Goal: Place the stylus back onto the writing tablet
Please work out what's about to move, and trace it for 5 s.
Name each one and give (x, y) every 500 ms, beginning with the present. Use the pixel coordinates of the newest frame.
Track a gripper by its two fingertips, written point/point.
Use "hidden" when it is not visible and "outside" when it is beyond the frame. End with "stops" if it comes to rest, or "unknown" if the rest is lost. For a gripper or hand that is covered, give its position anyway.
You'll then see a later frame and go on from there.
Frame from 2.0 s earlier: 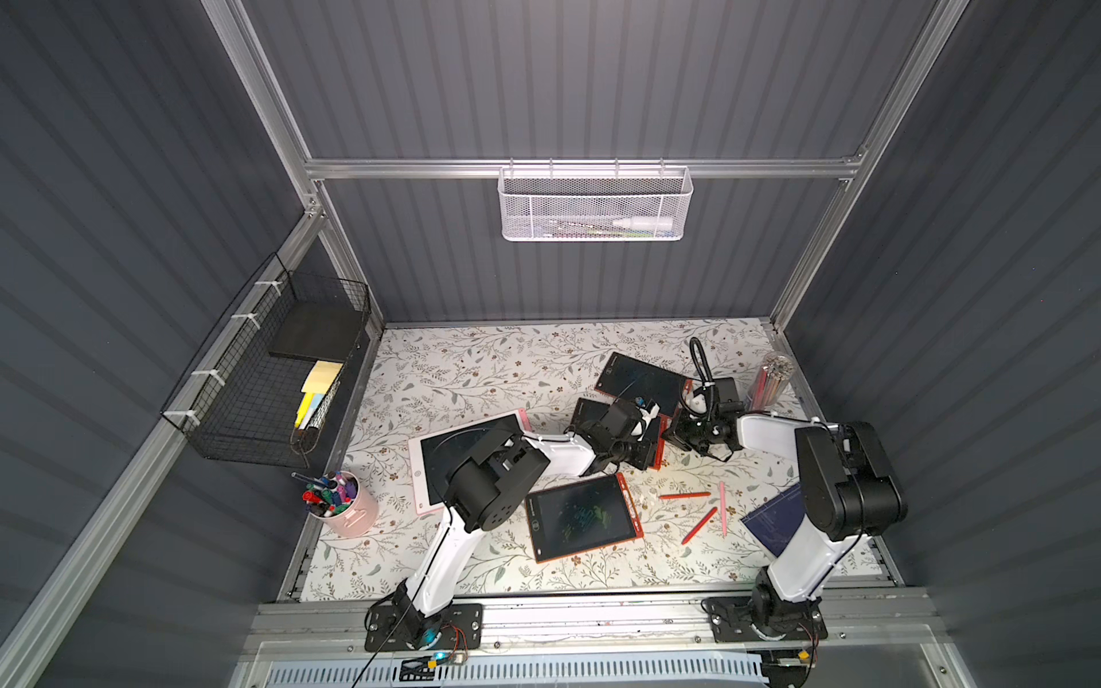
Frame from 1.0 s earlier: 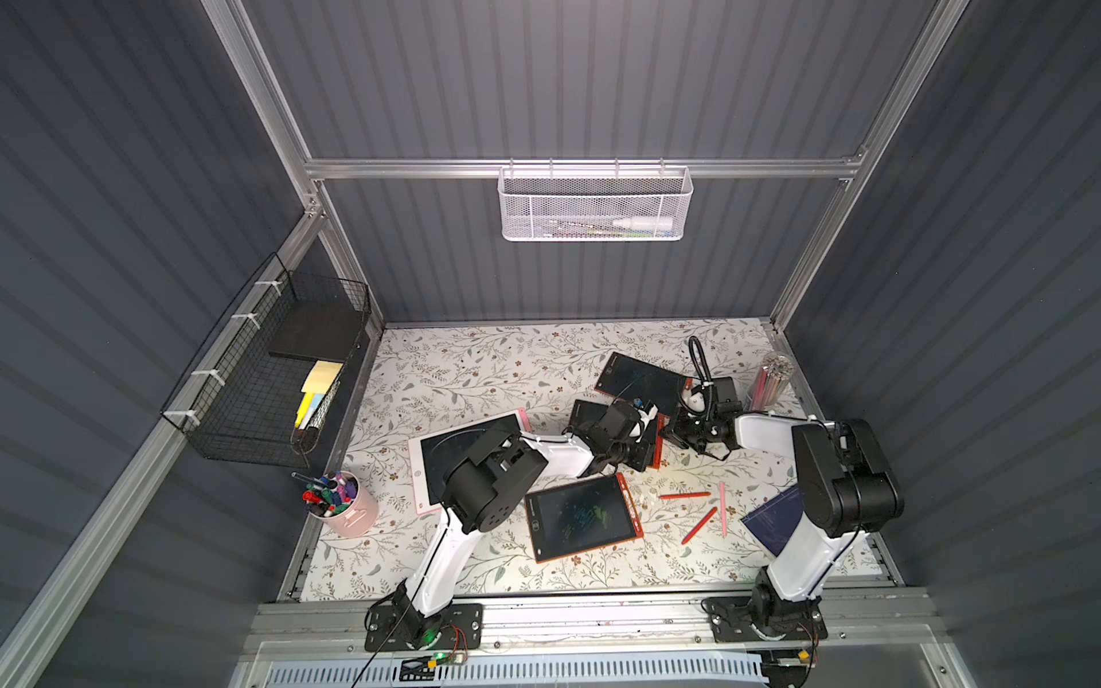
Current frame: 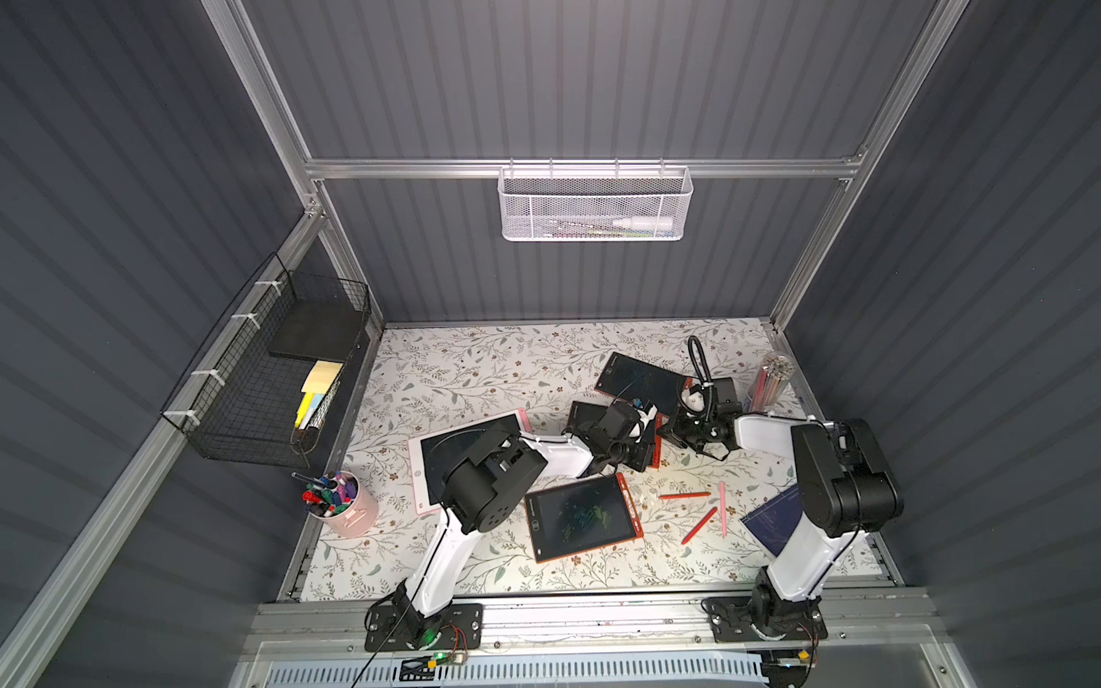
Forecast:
robot's left gripper: (653, 449)/(653, 449) (652, 449)/(653, 450) (652, 450)/(653, 450) (652, 449)/(652, 449) (630, 446)/(630, 446) (622, 442)/(622, 442) (622, 442)/(622, 442) (622, 442)/(622, 442) (615, 430)/(615, 430) (598, 401)/(606, 402) (571, 416)/(584, 418)
robot's right gripper: (657, 432)/(657, 432) (655, 434)/(655, 434) (656, 436)/(656, 436) (665, 433)/(665, 433) (661, 435)/(661, 435) (658, 436)/(658, 436) (656, 435)/(656, 435) (655, 434)/(656, 434) (656, 433)/(660, 434) (651, 443)/(664, 448) (636, 443)/(651, 449)

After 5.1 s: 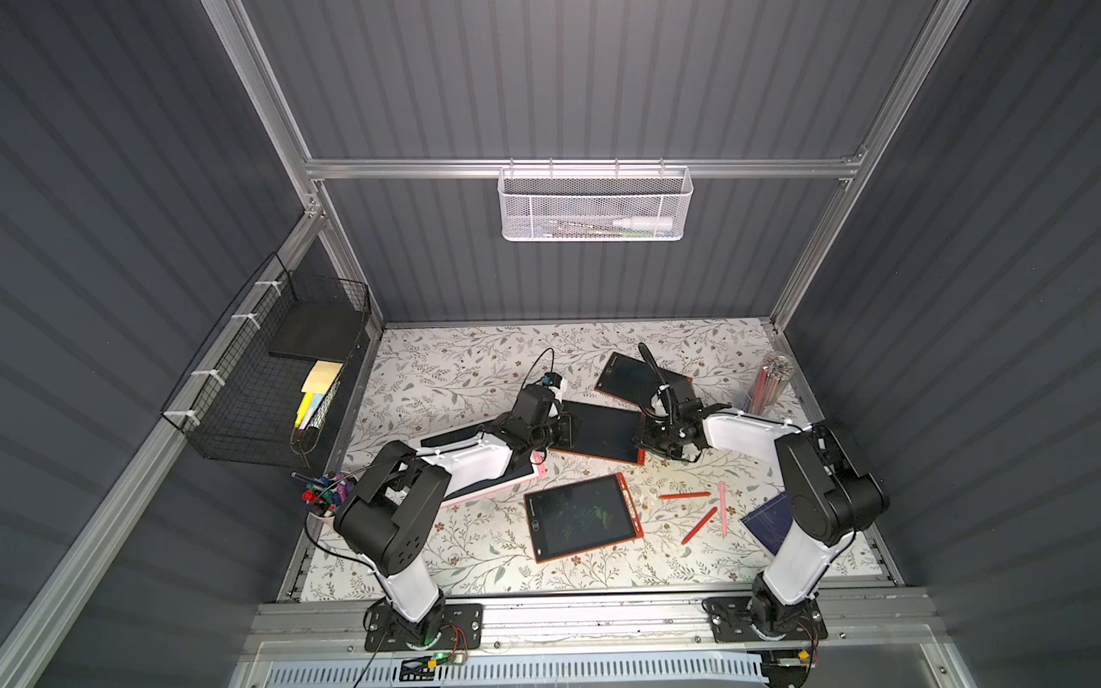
black writing tablet with red edge: (600, 432) (588, 425) (573, 415) (556, 401) (541, 392) (528, 385) stops
robot's left gripper: (570, 420)/(582, 422) (568, 437)/(583, 439) (566, 440)/(589, 444) (548, 421)/(573, 422) (535, 410)/(559, 409) (544, 405)/(568, 405) (553, 399)/(576, 400) (543, 403)/(567, 402) (540, 413)/(564, 412) (549, 401)/(573, 401) (554, 416)/(580, 418)
robot's right gripper: (630, 441)/(645, 447) (615, 431)/(629, 437) (601, 421)/(617, 429) (584, 402)/(598, 410) (568, 383)/(582, 391) (560, 376)/(575, 384) (616, 346)/(632, 355) (634, 384)/(651, 392) (646, 410)/(666, 417) (662, 432)/(682, 440) (677, 473)/(700, 482)

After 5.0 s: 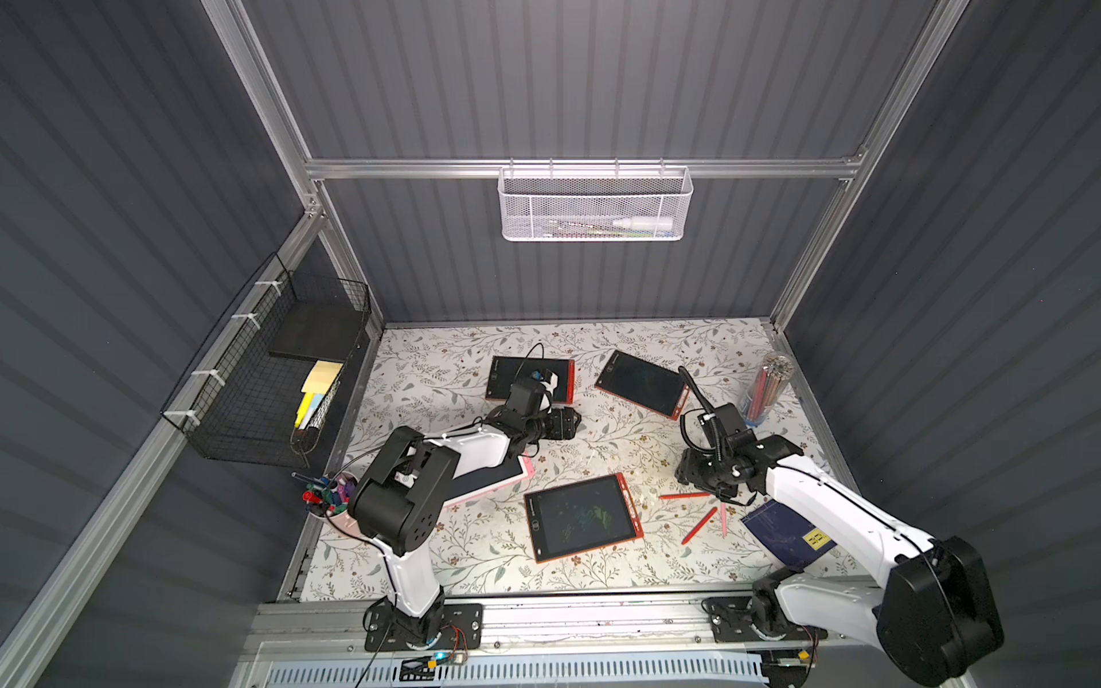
red stylus: (685, 495) (685, 495) (683, 492) (678, 482) (674, 480) stops
robot's left gripper: (554, 416)/(580, 418) (577, 419)/(603, 428) (589, 418)/(614, 429) (593, 421)/(616, 433) (598, 422)/(621, 434) (604, 424)/(626, 437) (618, 436)/(639, 451) stops
robot's right gripper: (677, 473)/(700, 482) (680, 490)/(702, 503) (678, 482)/(696, 494) (679, 465)/(689, 471) (678, 460)/(684, 464) (677, 459)/(680, 461) (675, 459)/(679, 461) (672, 454)/(678, 456) (670, 468)/(676, 471) (671, 466)/(674, 468) (669, 463)/(672, 464)

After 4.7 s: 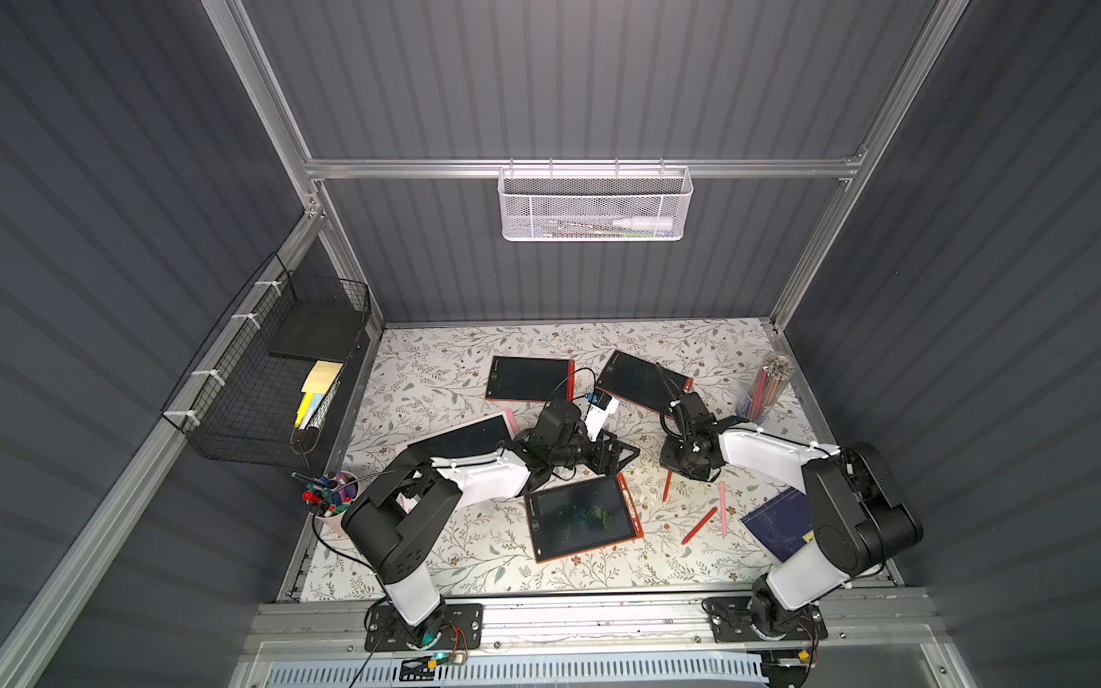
red stylus: (667, 478) (666, 474) (664, 472) (662, 470) (656, 465) (646, 459) (637, 470) (629, 491) (628, 500) stops
robot's left gripper: (618, 438)/(639, 452) (620, 440)/(640, 455) (620, 441)/(641, 455) (618, 446)/(638, 460) (621, 450)/(640, 464) (618, 445)/(633, 457) (600, 447)/(619, 457) (586, 444)/(611, 459) (586, 449)/(614, 468) stops
robot's right gripper: (670, 465)/(673, 466) (668, 461)/(670, 462) (663, 457)/(667, 458) (664, 456)/(666, 457) (659, 437)/(660, 438) (646, 430)/(647, 430) (630, 447)/(631, 447) (622, 469)/(623, 469) (623, 484)/(624, 484) stops

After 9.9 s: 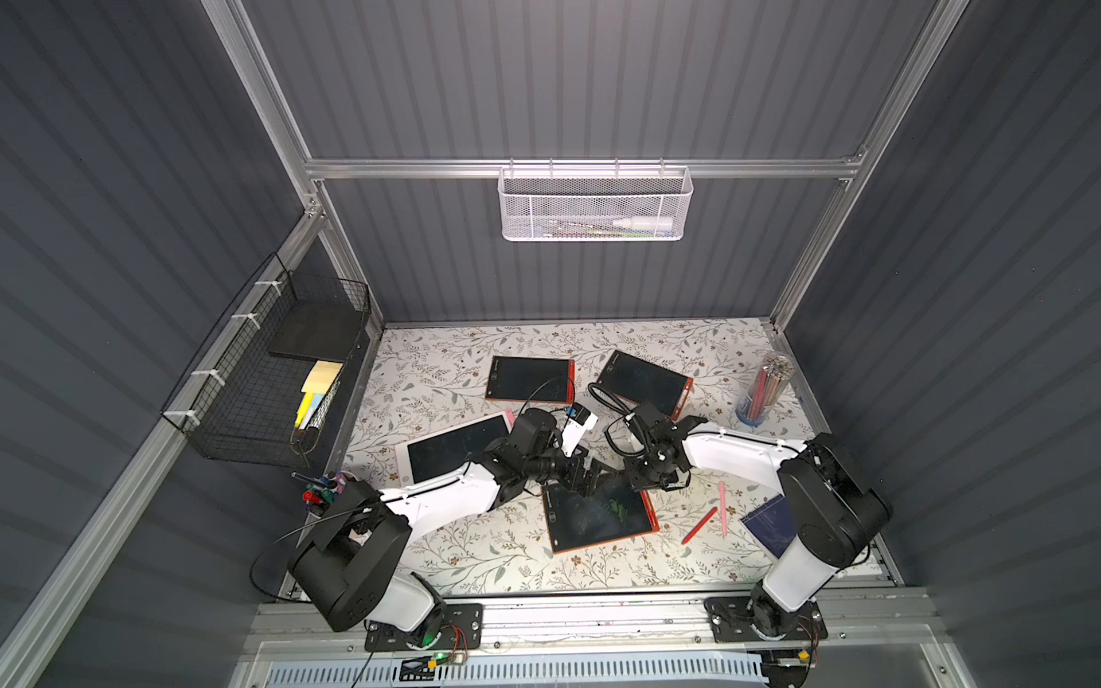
robot's right gripper: (629, 484)/(640, 483) (637, 477)/(642, 477) (634, 478)/(641, 479) (637, 479)/(649, 480) (631, 479)/(643, 479) (632, 467)/(642, 469) (636, 480)/(642, 482) (632, 481)/(639, 483) (649, 471)/(656, 472) (648, 476)/(656, 475) (642, 479)/(649, 479)

